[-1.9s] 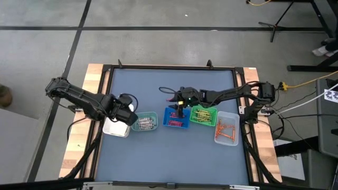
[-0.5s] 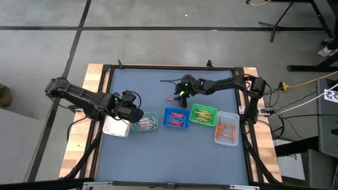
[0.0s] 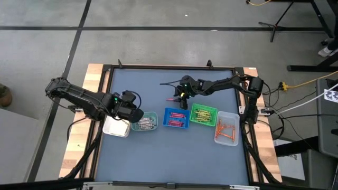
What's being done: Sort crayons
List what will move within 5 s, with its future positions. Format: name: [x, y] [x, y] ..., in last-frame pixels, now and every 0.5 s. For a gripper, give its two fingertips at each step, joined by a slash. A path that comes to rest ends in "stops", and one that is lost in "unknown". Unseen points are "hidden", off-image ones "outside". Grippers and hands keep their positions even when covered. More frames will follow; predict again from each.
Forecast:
pink crayon: [172, 100] [172, 99] [172, 99] [172, 98] [172, 96] [172, 94] [171, 93] [168, 105] [171, 116] [173, 118] [174, 119]
robot's left gripper: [134, 104]/[136, 106] [134, 105]/[136, 106] [134, 105]/[136, 106] [140, 100]/[142, 103] [143, 97]/[144, 99] [142, 92]/[143, 95] [141, 89]/[142, 91] stops
robot's right gripper: [174, 101]/[174, 96] [174, 101]/[174, 97] [174, 99]/[174, 98] [174, 99]/[174, 99] [174, 99]/[174, 99] [174, 98]/[174, 98] [172, 93]/[172, 92] [169, 106]/[169, 106] [172, 117]/[171, 116] [175, 116]/[175, 115] [175, 116]/[175, 115]

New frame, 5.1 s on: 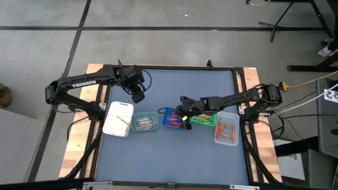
robot's left gripper: [140, 89]/[142, 92] [147, 88]/[148, 90] [158, 87]/[158, 87] [134, 79]/[134, 79] [127, 89]/[127, 89] [134, 100]/[134, 100] [129, 100]/[129, 100] [132, 100]/[132, 100] [133, 101]/[133, 101] [134, 103]/[134, 103] [134, 103]/[134, 103]
robot's right gripper: [175, 117]/[175, 114] [175, 117]/[175, 113] [179, 108]/[179, 107] [204, 99]/[204, 99] [218, 101]/[218, 101] [215, 108]/[215, 108] [221, 108]/[221, 107] [222, 107]/[222, 107] [217, 110]/[217, 110] [212, 111]/[212, 111] [212, 111]/[212, 111]

